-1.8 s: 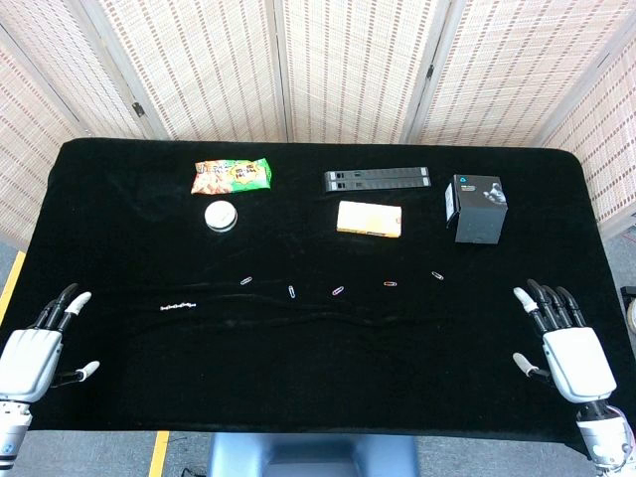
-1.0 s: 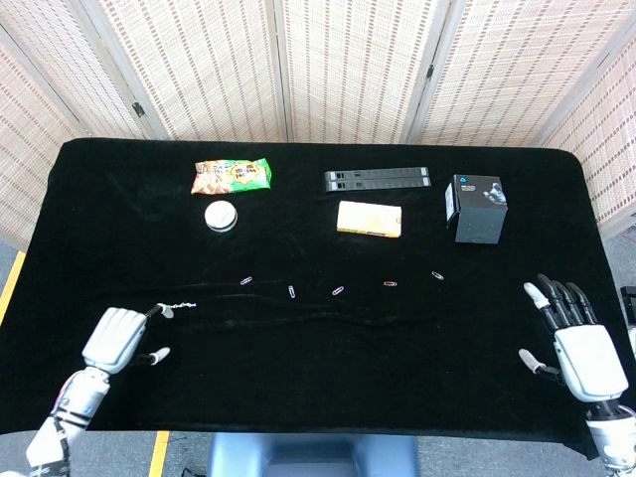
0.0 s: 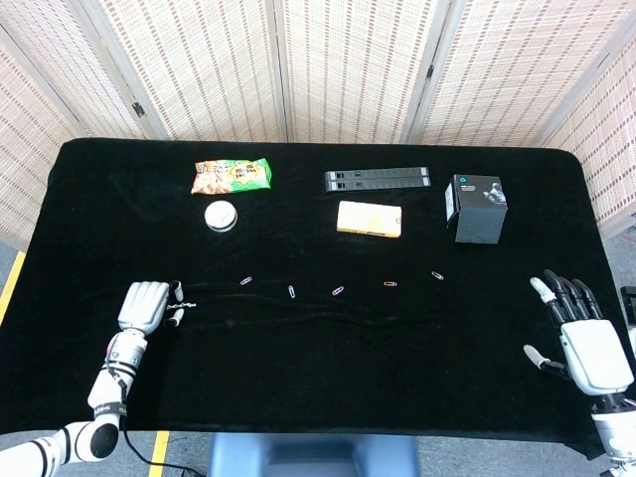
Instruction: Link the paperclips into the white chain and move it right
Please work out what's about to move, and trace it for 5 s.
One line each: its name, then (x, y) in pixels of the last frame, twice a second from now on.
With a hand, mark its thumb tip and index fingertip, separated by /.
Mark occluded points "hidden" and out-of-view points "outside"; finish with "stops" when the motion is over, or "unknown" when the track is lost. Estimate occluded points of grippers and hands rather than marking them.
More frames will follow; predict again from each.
white beaded chain: (178, 306) (178, 306) (179, 310) (186, 302) (208, 292) (241, 280) (253, 274) (267, 275) (294, 287) (301, 288) (301, 290)
left robot hand: (182, 311)/(181, 299) (187, 310)/(186, 298) (187, 311)/(183, 302) (195, 303)/(191, 294) (217, 293)/(213, 284) (249, 281)/(245, 272) (262, 274)/(258, 266) (276, 277)/(273, 268) (302, 289)/(299, 280) (310, 291)/(306, 282) (309, 293)/(306, 284)
right robot hand: (526, 347)/(532, 279) (529, 345)/(537, 277) (529, 345)/(537, 277) (527, 345)/(535, 278) (530, 345)/(539, 277) (539, 343)/(552, 274) (548, 341)/(564, 272) (552, 342)/(570, 274) (564, 351)/(586, 282) (573, 353)/(599, 284) (576, 352)/(602, 284)

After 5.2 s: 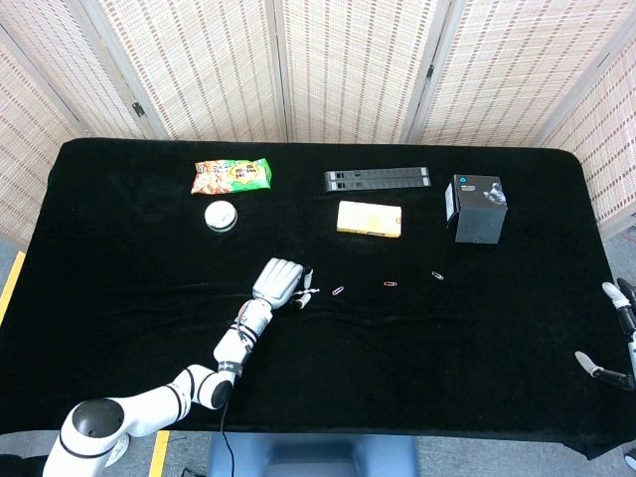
white beaded chain: (302, 292) (307, 296) (309, 323) (309, 340) (310, 337) stops
left robot hand: (309, 295)/(306, 287) (316, 299)/(314, 290) (318, 328)/(315, 319) (316, 348)/(320, 325) (301, 347)/(320, 295) (251, 328)/(269, 268) (126, 328)/(125, 262) (69, 331)/(48, 265) (51, 329)/(24, 263) (42, 328)/(13, 263) (36, 329)/(8, 264)
right robot hand: (576, 353)/(603, 284) (573, 356)/(598, 286) (569, 363)/(593, 294) (571, 367)/(596, 296) (569, 365)/(592, 294) (560, 362)/(580, 291) (500, 339)/(509, 274) (396, 346)/(388, 303) (346, 352)/(336, 316) (328, 350)/(318, 316) (320, 342)/(311, 309)

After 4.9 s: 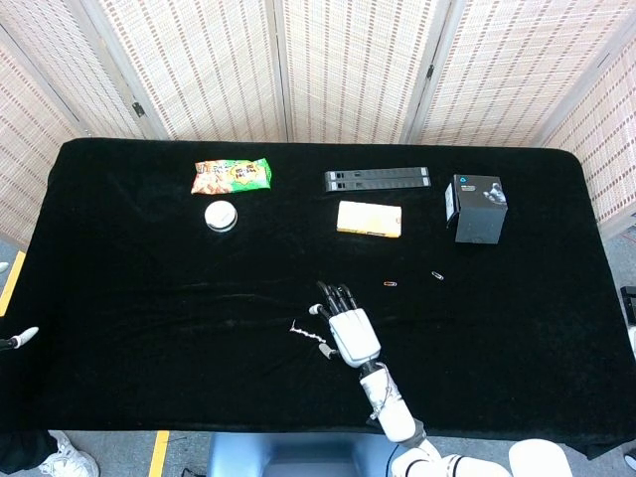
white beaded chain: (308, 335) (309, 326) (309, 326) (309, 326) (308, 324) (307, 322) (306, 322) (305, 320) (306, 319) (306, 314) (321, 293)
silver paperclip: (293, 325) (290, 324) (290, 324) (290, 324) (289, 324) (288, 323) (288, 324) (287, 324) (289, 322) (289, 317) (304, 294)
blue paperclip: (292, 328) (291, 327) (291, 327) (291, 327) (291, 327) (290, 326) (289, 326) (288, 326) (290, 325) (290, 320) (305, 298)
right robot hand: (320, 346)/(311, 312) (321, 328)/(313, 295) (319, 330)/(316, 311) (317, 330)/(316, 318) (315, 326)/(315, 319) (313, 323)/(313, 317) (313, 322)/(312, 317) (312, 320)/(310, 314) (313, 319)/(312, 313) (313, 315)/(312, 309) (329, 295)/(329, 288)

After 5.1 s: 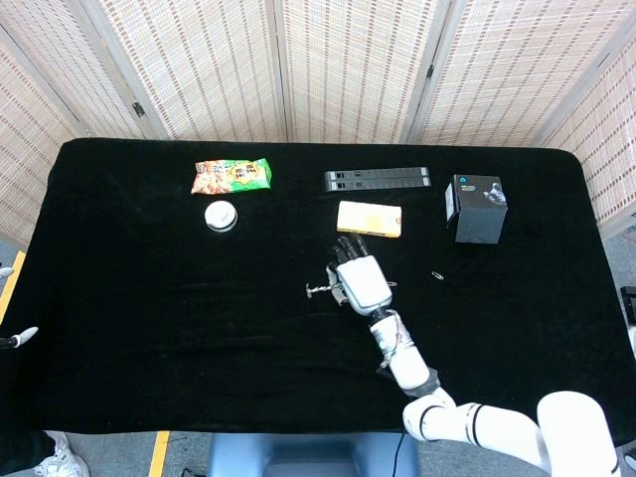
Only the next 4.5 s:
white beaded chain: (325, 288) (392, 273) (403, 280) (407, 282) (412, 279) (445, 329) (458, 355) (451, 359) stops
silver paperclip: (308, 289) (374, 271) (387, 277) (390, 279) (395, 276) (426, 325) (439, 351) (437, 366) stops
blue paperclip: (309, 293) (375, 275) (387, 279) (390, 281) (395, 279) (426, 329) (439, 355) (439, 368) stops
orange paperclip: (391, 283) (391, 283) (391, 283) (395, 283) (400, 281) (432, 330) (444, 355) (441, 367) stops
left robot hand: (37, 328)/(12, 269) (47, 330)/(26, 271) (47, 330)/(27, 271) (47, 330)/(27, 271) (49, 330)/(28, 271) (56, 332)/(37, 273) (61, 336)/(44, 277) (60, 336)/(42, 276) (68, 340)/(53, 280) (78, 338)/(65, 275)
right robot hand: (333, 290)/(333, 283) (399, 277)/(399, 270) (410, 283)/(411, 276) (414, 284)/(415, 278) (419, 283)/(420, 276) (452, 333)/(452, 326) (464, 359)/(464, 351) (464, 370)/(452, 319) (497, 353)/(488, 291) (519, 342)/(519, 279)

